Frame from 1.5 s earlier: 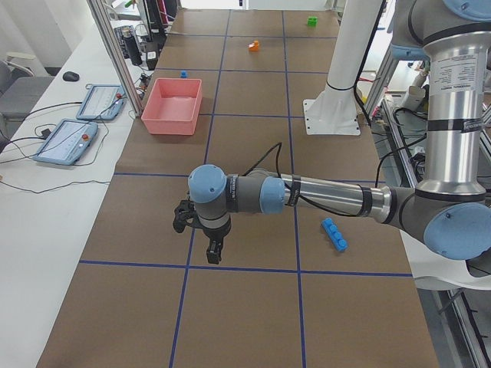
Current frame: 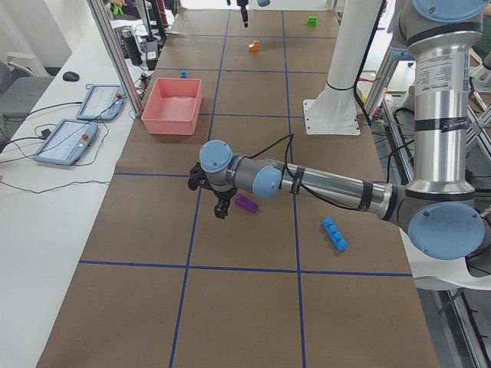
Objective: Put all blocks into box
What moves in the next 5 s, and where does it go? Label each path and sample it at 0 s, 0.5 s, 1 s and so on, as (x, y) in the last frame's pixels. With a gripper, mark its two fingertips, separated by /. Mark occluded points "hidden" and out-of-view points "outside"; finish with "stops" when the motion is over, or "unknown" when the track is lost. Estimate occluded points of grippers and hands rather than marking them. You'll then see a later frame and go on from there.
purple block: (246, 203) (246, 203) (246, 203) (246, 203) (246, 203) (246, 203) (235, 184) (214, 148) (193, 113) (181, 115) (178, 117)
orange block: (254, 47) (254, 47) (253, 47) (241, 49) (230, 52) (210, 67) hidden hidden hidden (186, 103) (186, 103)
robot's left gripper: (225, 214)/(234, 191) (227, 203)/(238, 183) (230, 202)/(242, 183) (238, 203)/(252, 187) (241, 208)/(255, 194) (237, 207)/(251, 193) (241, 203)/(246, 197) (222, 158)/(226, 153) (190, 109)/(193, 104) (173, 103)/(175, 97) (170, 97)/(175, 83)
robot's right gripper: (248, 27)/(246, 22) (254, 42)/(253, 36) (258, 48)/(256, 42) (253, 48)/(252, 46) (232, 51)/(233, 49) (209, 65)/(211, 63) (194, 84)/(197, 81) (183, 89)/(186, 86) (178, 84)/(184, 79) (175, 68)/(182, 60) (177, 72)/(183, 64)

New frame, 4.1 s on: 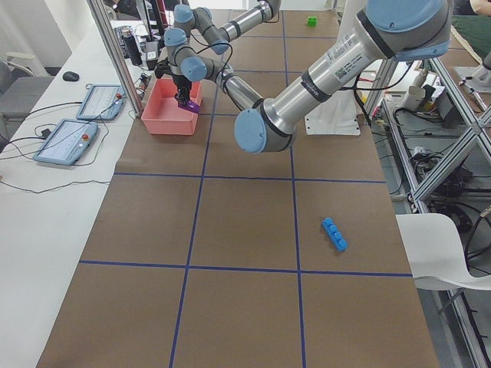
purple block: (189, 107) (179, 116) stops
small blue block: hidden hidden hidden hidden hidden (171, 66) (176, 86) (182, 106) (184, 113) stops
robot's left gripper: (185, 106)/(188, 101) (171, 102)/(175, 94) (171, 96)/(176, 82) (185, 112)/(189, 97) (217, 155)/(224, 138) (252, 198)/(264, 182) (281, 221)/(296, 206) (307, 221)/(323, 208) (318, 227)/(334, 215) (324, 233)/(339, 221) (330, 228)/(336, 223)
robot's right gripper: (177, 81)/(183, 75) (175, 67)/(182, 59) (178, 74)/(184, 66) (183, 79)/(187, 74) (176, 67)/(178, 64) (169, 66)/(172, 63) (174, 87)/(179, 83) (171, 74)/(180, 67) (187, 46)/(194, 40) (225, 25)/(228, 17) (250, 19)/(249, 11)

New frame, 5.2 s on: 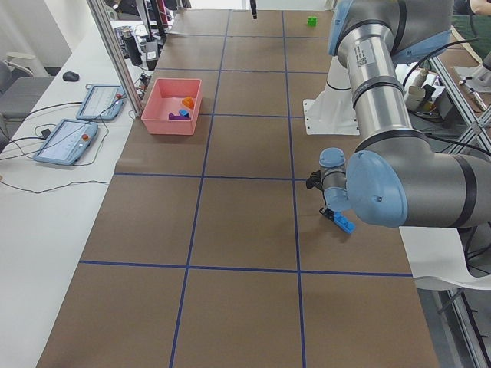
long blue block: (340, 221) (295, 172) (249, 124) (212, 105) (176, 92) (164, 95) (166, 106) hidden hidden hidden (166, 109)
green block: (311, 21) (311, 21) (311, 21) (311, 21) (311, 21) (311, 21) (311, 21) (290, 23) (259, 25) (229, 28) (204, 52)
robot's left gripper: (330, 219)/(336, 214) (298, 173)/(302, 167) (244, 124)/(247, 118) (195, 89)/(197, 84) (163, 87)/(164, 82) (156, 94)/(158, 86) (153, 95)/(157, 81) (155, 86)/(159, 71) (169, 99)/(172, 82) (154, 136)/(162, 119) (142, 184)/(156, 167)
robot's right gripper: (256, 19)/(256, 10) (275, 17)/(273, 9) (289, 16)/(288, 8) (303, 17)/(302, 11) (312, 19)/(312, 13) (315, 21)/(315, 15) (312, 21)/(313, 18) (305, 21)/(305, 19) (272, 18)/(273, 17) (229, 22)/(230, 20) (203, 53)/(206, 50)

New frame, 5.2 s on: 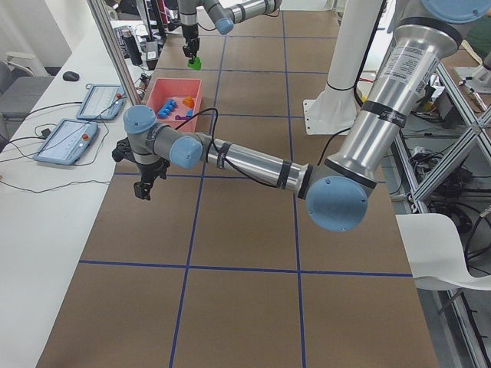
green block: (195, 64) (178, 78) (176, 87) (175, 94) stops
robot's left gripper: (147, 197)/(162, 178) (186, 218)/(199, 197) (206, 221)/(218, 199) (211, 228)/(222, 206) (210, 237)/(221, 213) (220, 261)/(227, 235) (226, 276)/(231, 248) (228, 278)/(233, 249) (231, 276)/(236, 247) (228, 275)/(232, 246) (227, 274)/(231, 245)
robot's right gripper: (194, 63)/(197, 60) (175, 79)/(178, 76) (175, 80)/(182, 75) (200, 47)/(207, 42) (237, 19)/(238, 14) (257, 7)/(257, 1) (259, 6)/(260, 0) (258, 6)/(260, 0) (256, 6)/outside (250, 5)/outside (250, 5)/outside

